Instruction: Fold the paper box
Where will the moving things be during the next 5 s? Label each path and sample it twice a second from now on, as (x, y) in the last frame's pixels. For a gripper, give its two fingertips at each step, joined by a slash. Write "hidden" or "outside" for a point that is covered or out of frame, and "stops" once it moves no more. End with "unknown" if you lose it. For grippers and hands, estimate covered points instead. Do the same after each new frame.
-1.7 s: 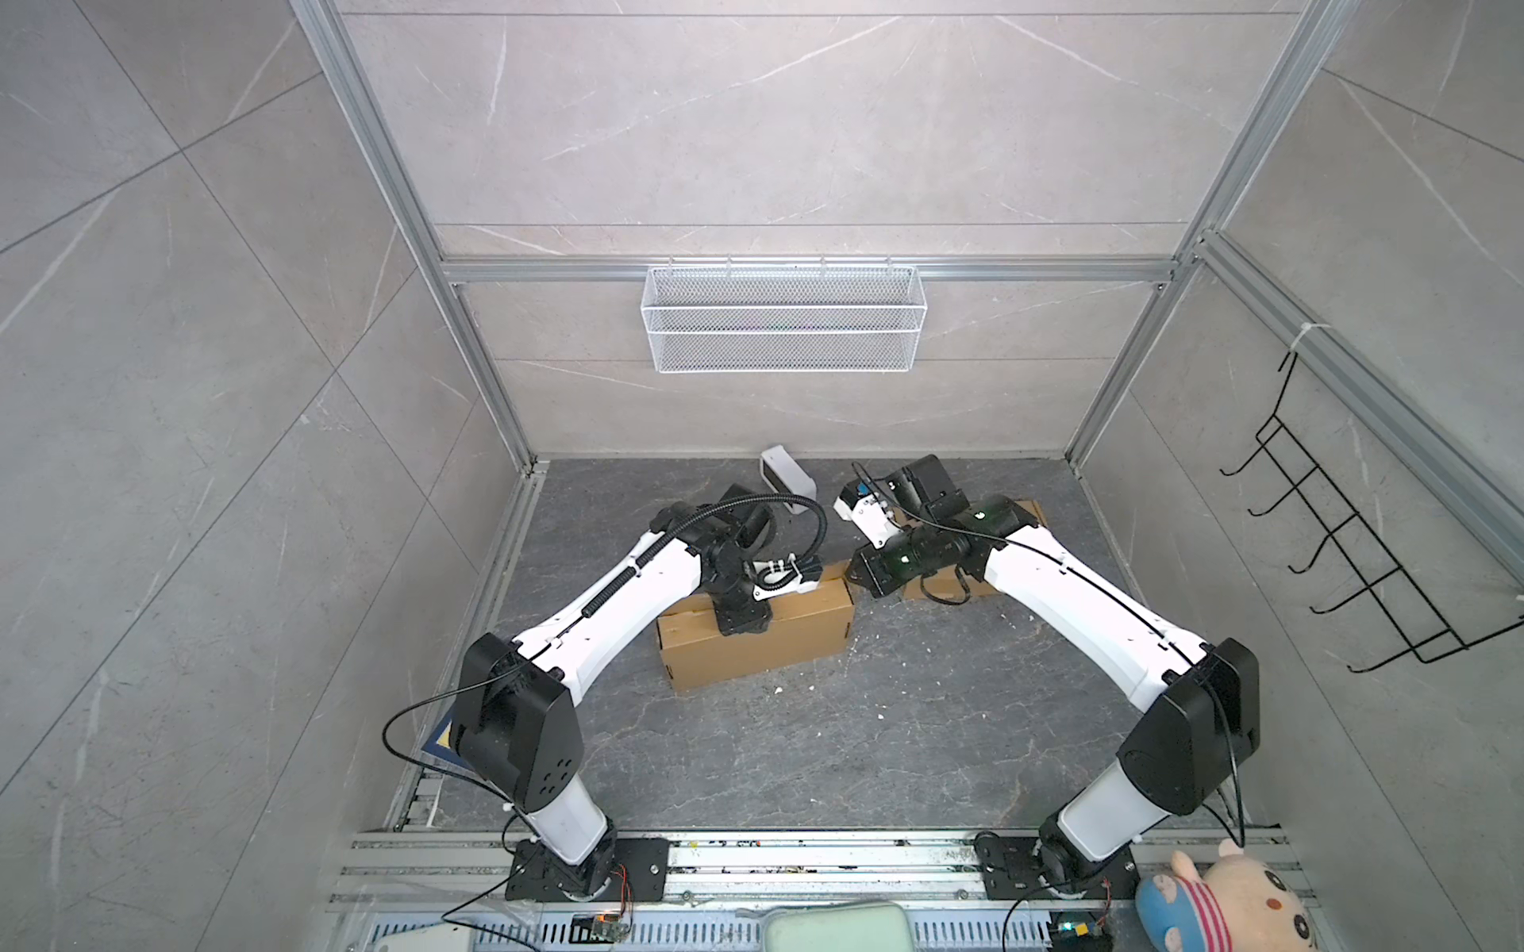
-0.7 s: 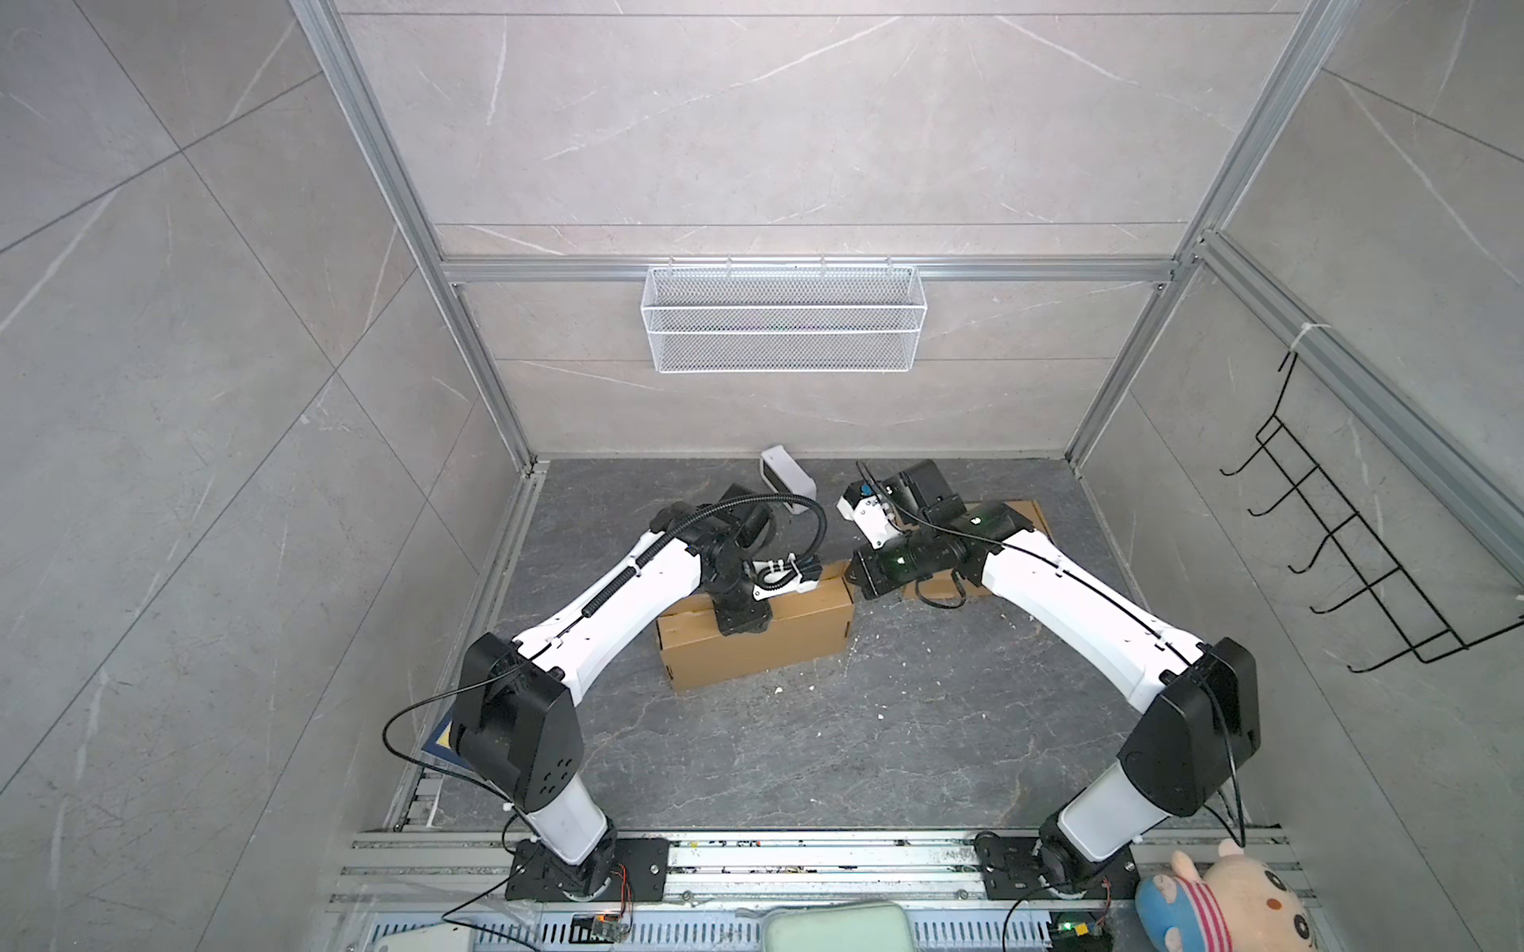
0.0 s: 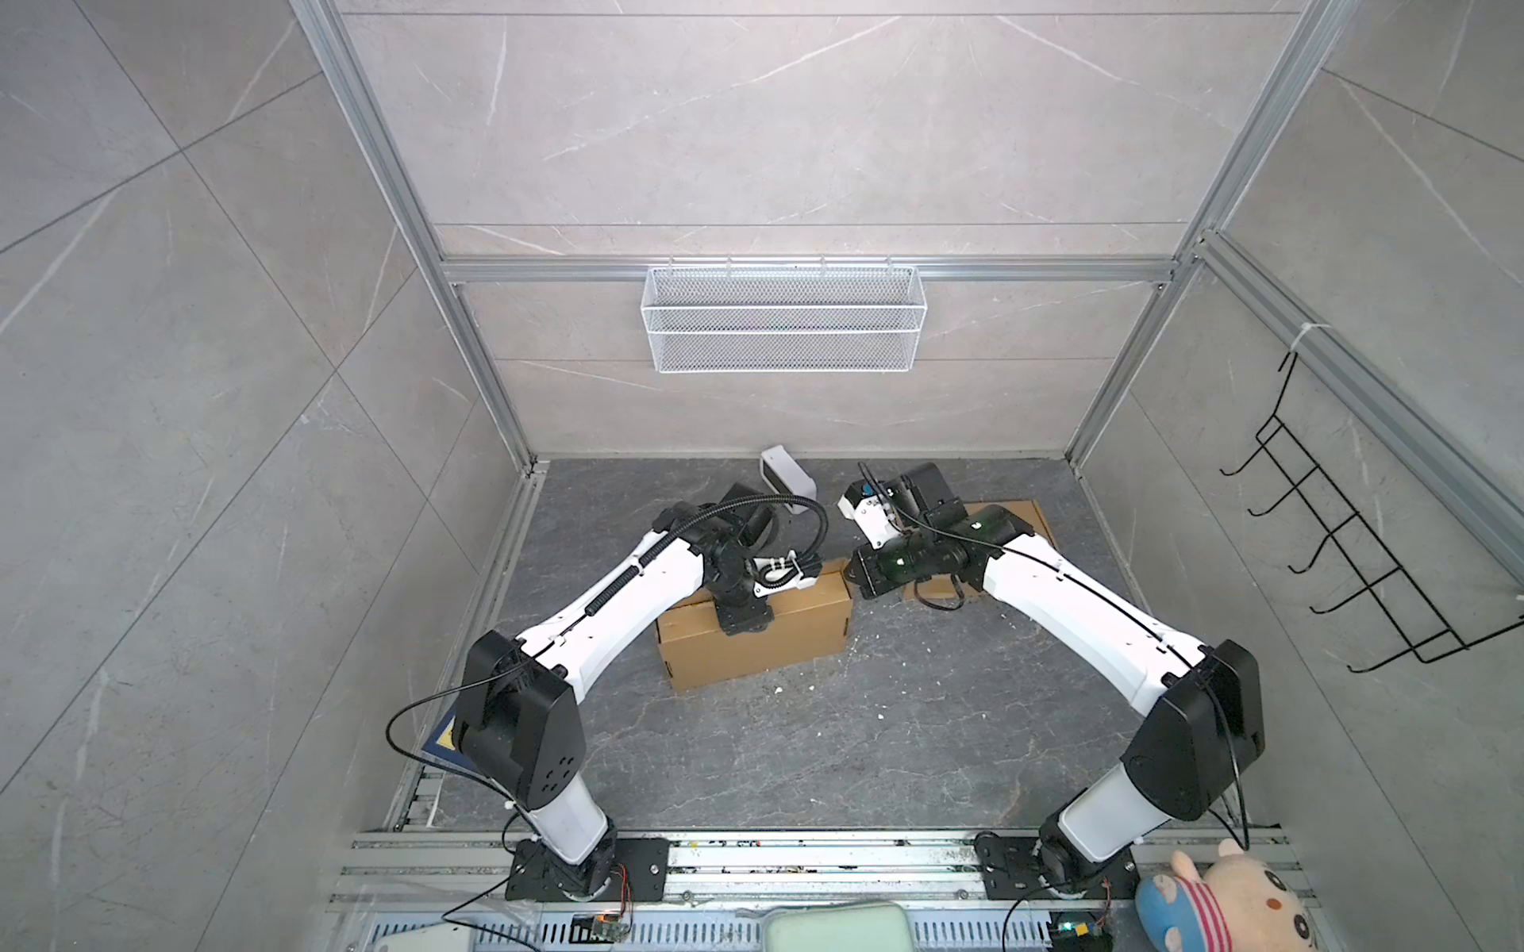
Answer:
robot's left gripper: (751, 597)/(760, 629) (756, 562)/(771, 603) (677, 547)/(710, 568) (611, 612)/(651, 611) (611, 635)/(653, 634) (612, 635)/(653, 635) (620, 619)/(655, 621) (629, 614)/(647, 615) stops

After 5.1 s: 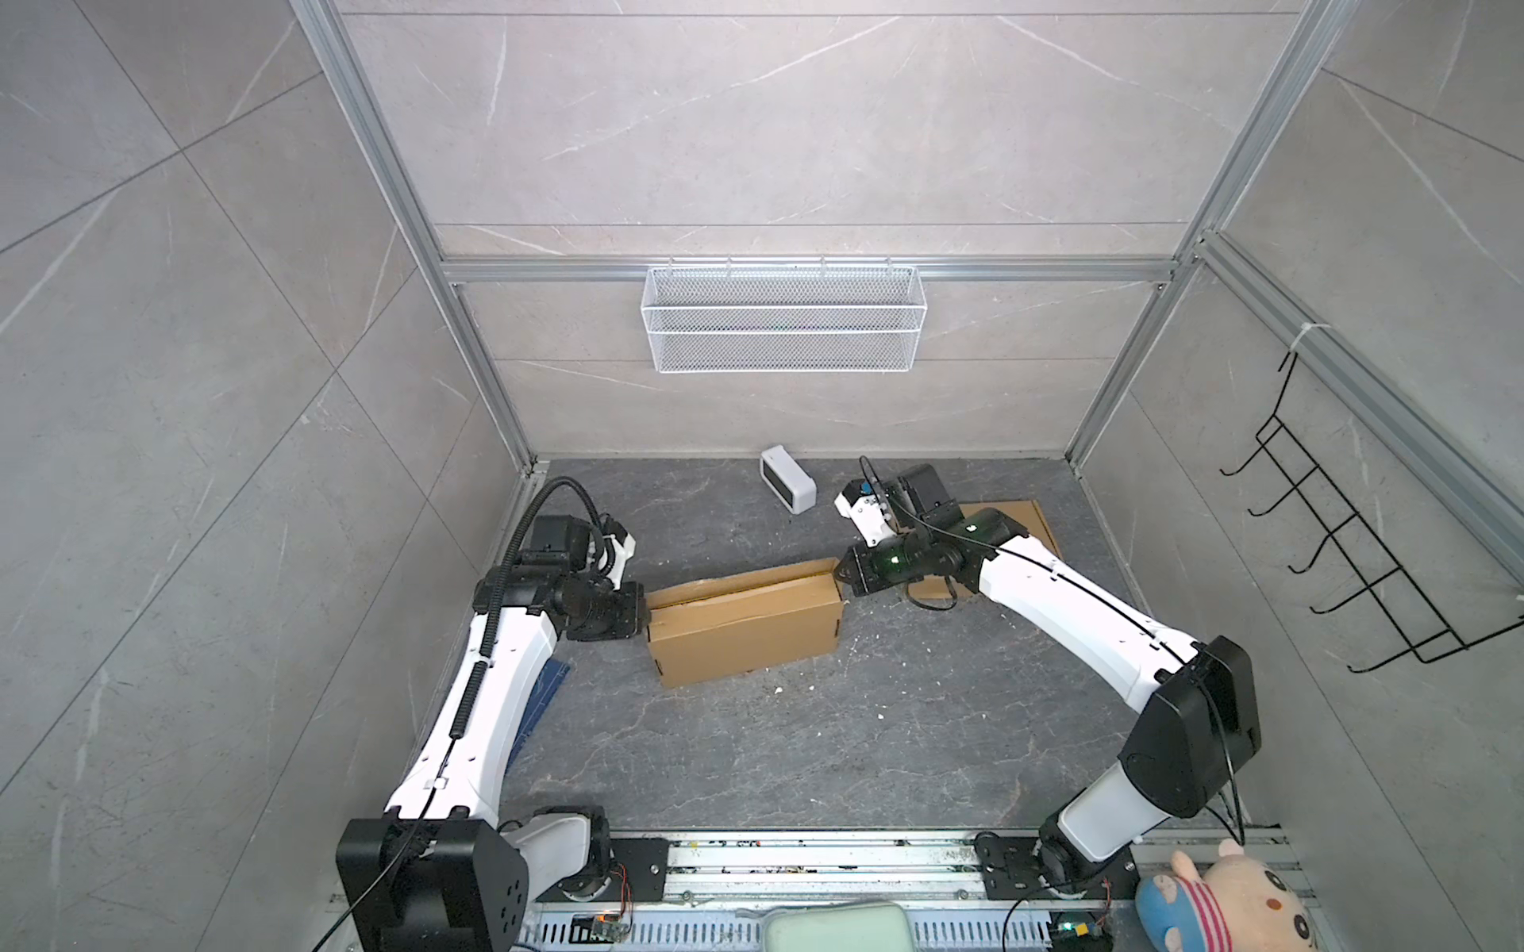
robot's right gripper: (837, 575)/(839, 574) (836, 574)/(838, 574) (834, 571)/(836, 571) (834, 571)/(836, 571) (833, 570)/(835, 570) (828, 568)/(839, 567) (830, 560)/(856, 549) (776, 599)/(793, 543) (760, 609)/(765, 547) (752, 619)/(754, 558) (747, 615)/(749, 564)

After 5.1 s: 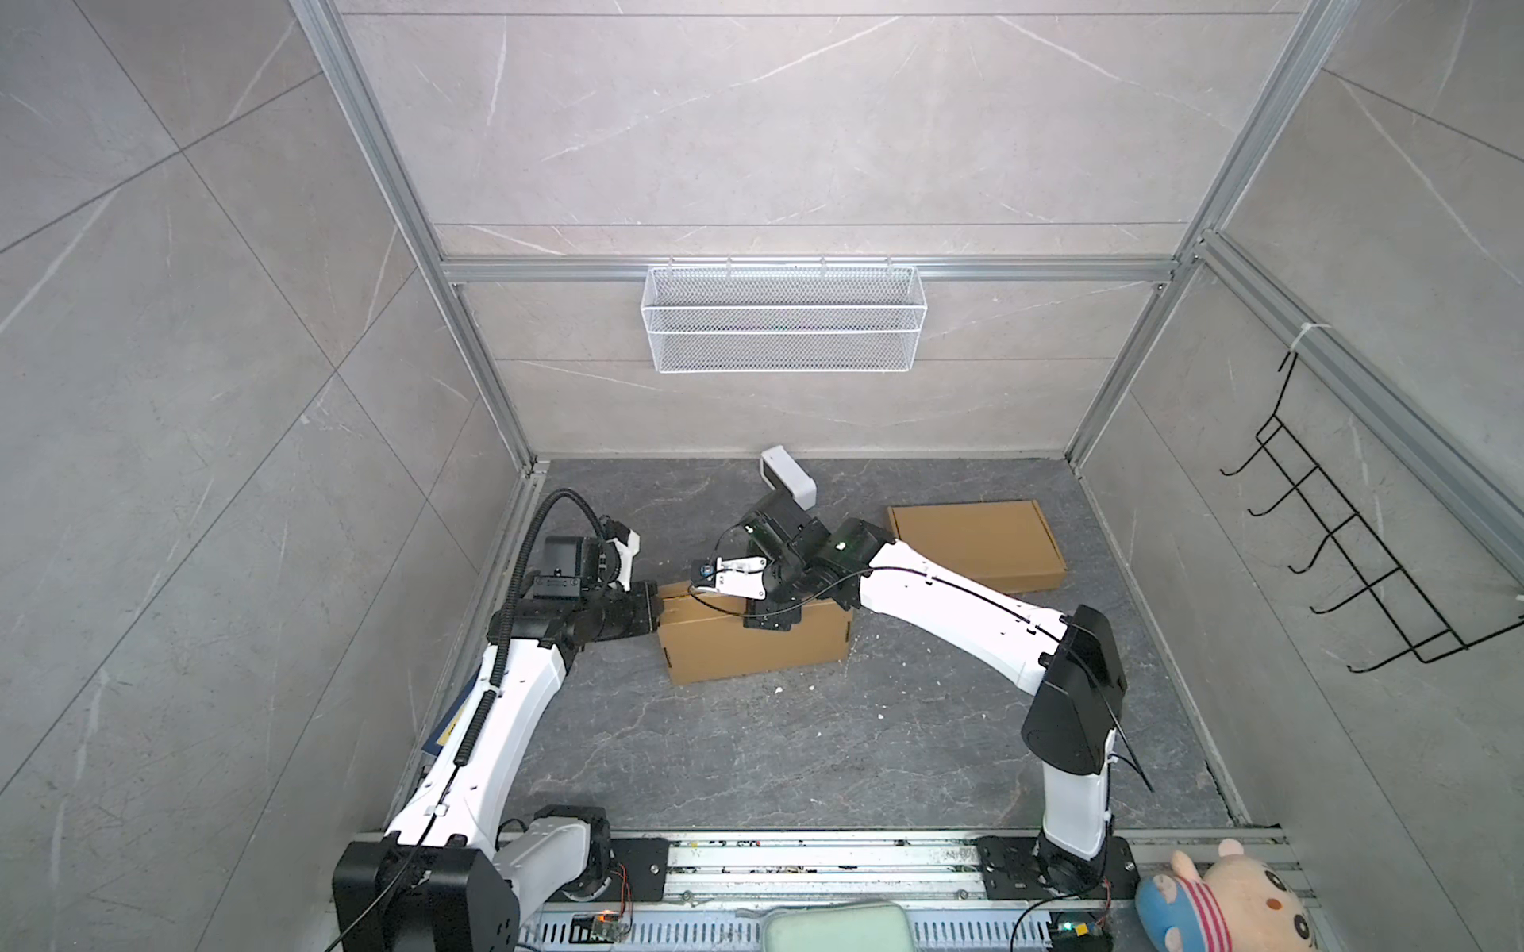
robot's left gripper: (661, 607)/(662, 607) (660, 611)/(664, 611) (661, 614)/(668, 612) (654, 621)/(680, 617) (632, 591)/(661, 574) (648, 586)/(666, 570) (654, 586)/(666, 575) (655, 595)/(666, 586) (655, 601)/(664, 595) stops

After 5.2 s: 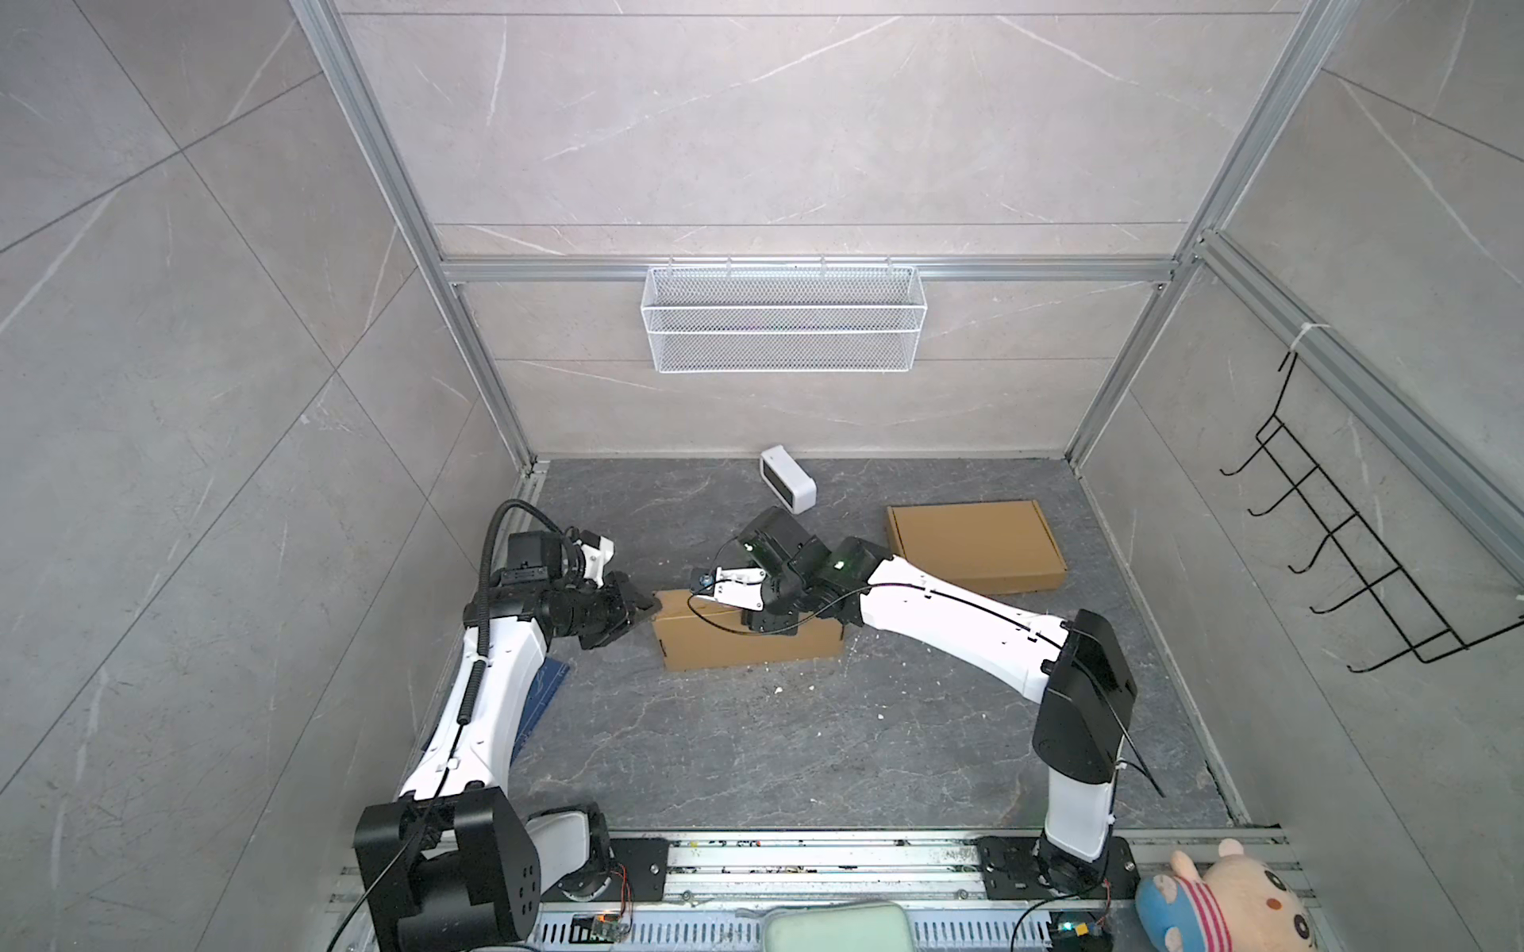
robot's right gripper: (746, 614)/(749, 585) (744, 613)/(747, 583) (744, 612)/(747, 584) (744, 612)/(747, 584) (744, 613)/(746, 584) (740, 618)/(746, 582) (815, 524)/(843, 512) (833, 552)/(854, 558) (831, 583)/(844, 587) (827, 586)/(840, 590) (831, 580)/(851, 582)

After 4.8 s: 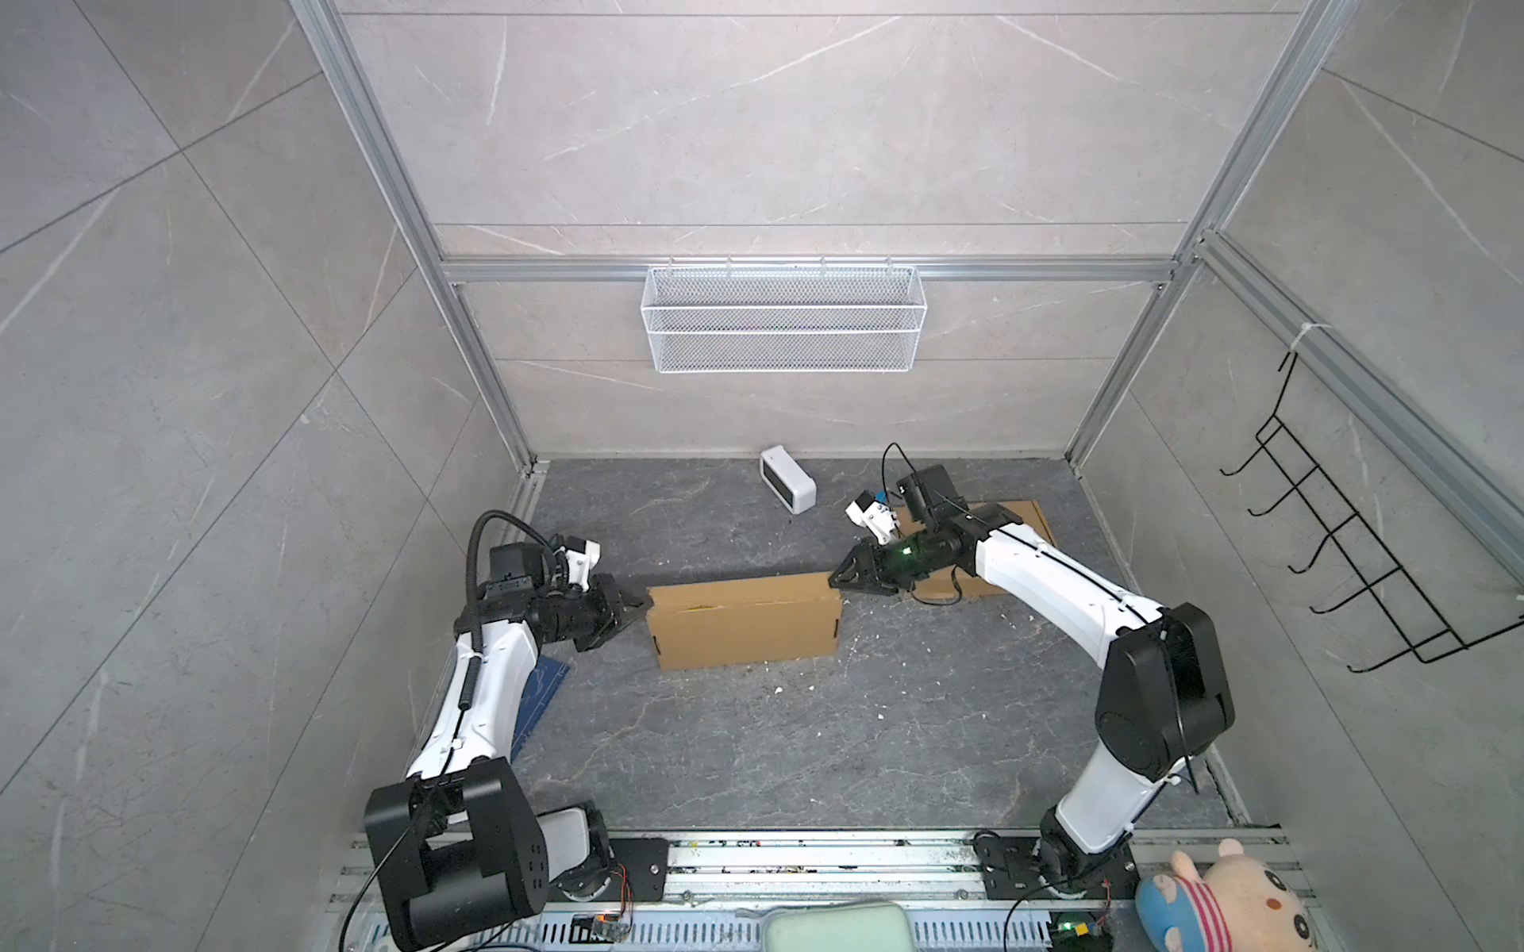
brown cardboard box: (743, 621) (743, 621) (743, 621) (743, 622) (743, 622) (745, 609) (751, 584) (770, 571) (789, 582) stops
robot's left gripper: (647, 607)/(650, 604) (647, 606)/(650, 603) (646, 606)/(649, 603) (644, 607)/(648, 603) (638, 610)/(651, 599) (629, 585)/(646, 571) (622, 573)/(642, 559) (617, 571)/(639, 556) (613, 586)/(640, 566) (669, 609)/(702, 595) (693, 617)/(724, 602)
robot's right gripper: (832, 584)/(842, 586) (803, 589)/(832, 566) (745, 603)/(759, 555) (736, 615)/(745, 572) (734, 623)/(738, 592) (739, 613)/(742, 587) (744, 595)/(746, 568) (765, 579)/(765, 548) (786, 612)/(790, 569) (807, 605)/(833, 573) (842, 587)/(876, 588)

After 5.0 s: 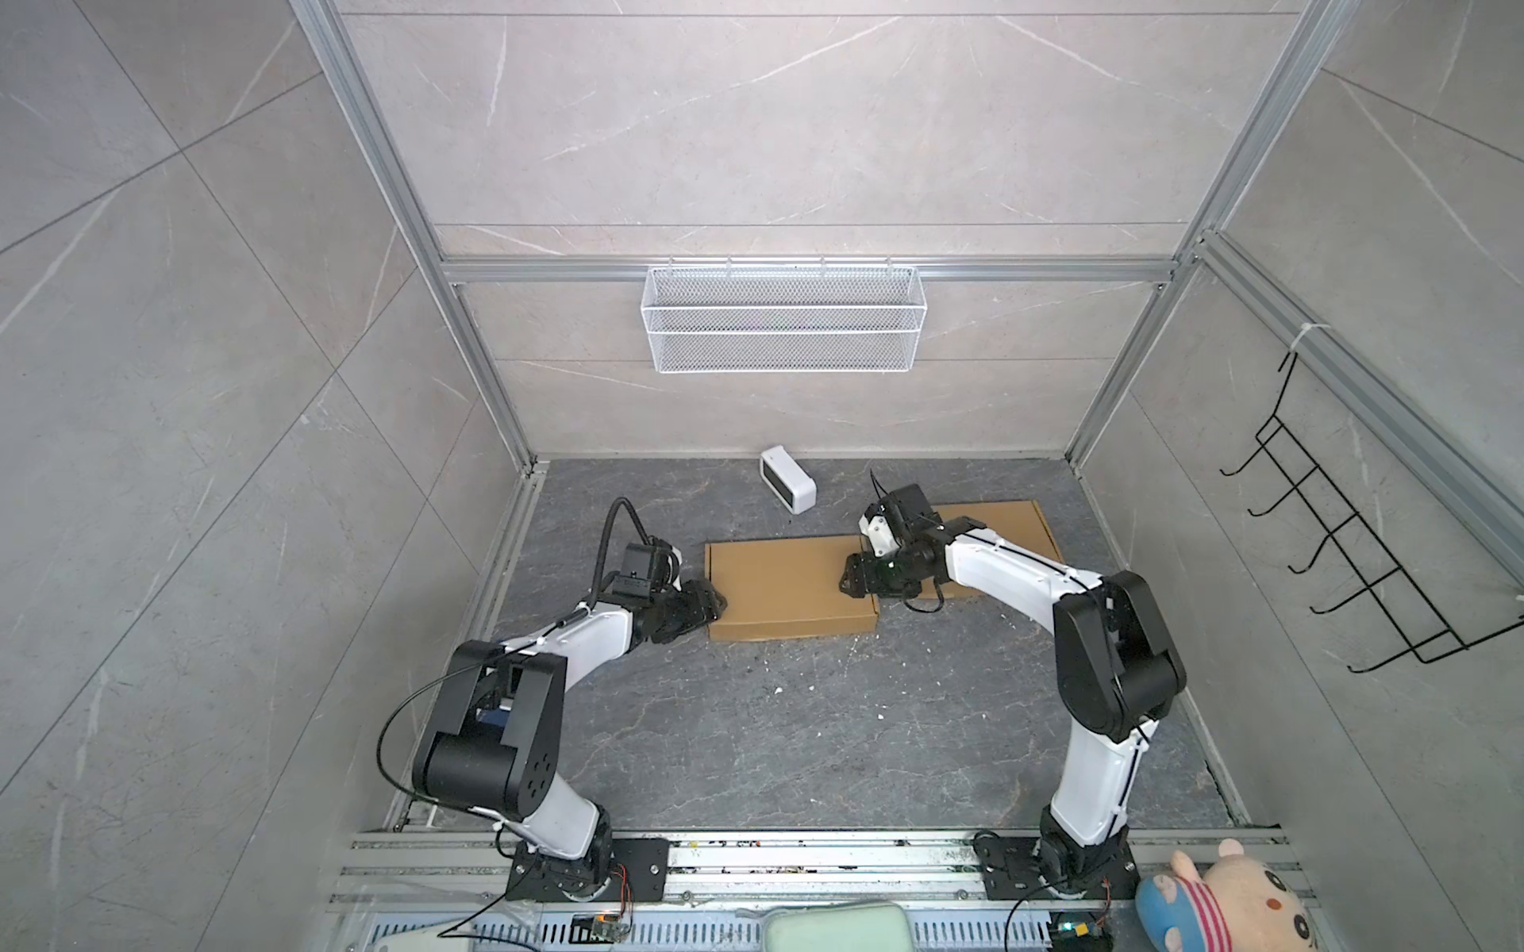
robot's left gripper: (693, 617)/(724, 602) (698, 593)/(727, 579) (696, 590)/(725, 576) (687, 583)/(720, 568) (637, 570)/(684, 556) (577, 617)/(639, 602) (556, 629)/(616, 614) (579, 610)/(637, 606) (567, 603)/(625, 594) stops
robot's right gripper: (842, 587)/(876, 588) (830, 577)/(860, 583) (826, 570)/(856, 577) (819, 564)/(862, 570) (857, 551)/(906, 546) (911, 541)/(969, 538) (980, 569)/(1042, 578) (990, 585)/(1049, 596) (965, 585)/(1023, 589) stops

